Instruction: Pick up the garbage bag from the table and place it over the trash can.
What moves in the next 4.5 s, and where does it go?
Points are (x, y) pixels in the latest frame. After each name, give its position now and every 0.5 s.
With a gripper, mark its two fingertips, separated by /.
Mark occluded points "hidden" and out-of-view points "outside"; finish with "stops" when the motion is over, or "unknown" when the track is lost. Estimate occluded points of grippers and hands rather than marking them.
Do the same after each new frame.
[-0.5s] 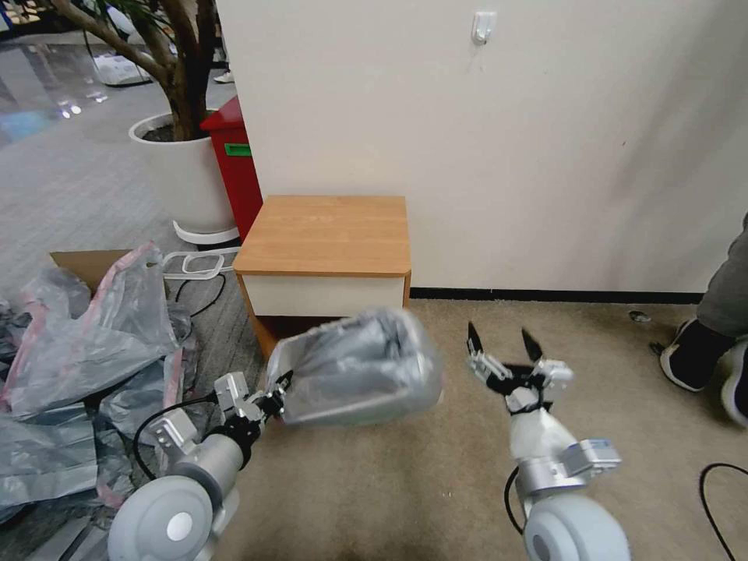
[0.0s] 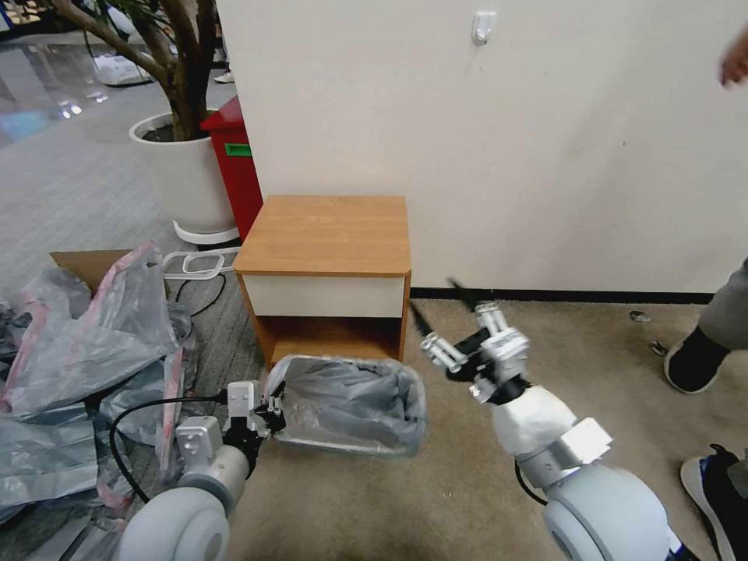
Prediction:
gray plastic garbage bag: (347, 404) (350, 409) (353, 414) (361, 417) (356, 412) (365, 431) (375, 452) (379, 449) (385, 445) (385, 446)
small rectangular trash can: (347, 408) (350, 413) (353, 417) (361, 420) (356, 415) (365, 434) (375, 455) (379, 454) stops
robot's left gripper: (284, 380)/(284, 380) (289, 376)/(289, 376) (294, 378)/(294, 378) (300, 379)/(300, 379) (296, 381)/(296, 381) (314, 413)/(314, 413) (315, 429)/(315, 429) (304, 431)/(321, 429) (291, 425)/(332, 422) (259, 378)/(308, 378)
robot's right gripper: (454, 283)/(413, 305) (369, 367)/(366, 371) (350, 388)/(350, 388) (344, 408)/(344, 408) (350, 405)/(350, 405) (386, 366)/(386, 366) (423, 355)/(401, 363) (436, 350)/(388, 367) (437, 348)/(387, 365) (457, 345)/(405, 358)

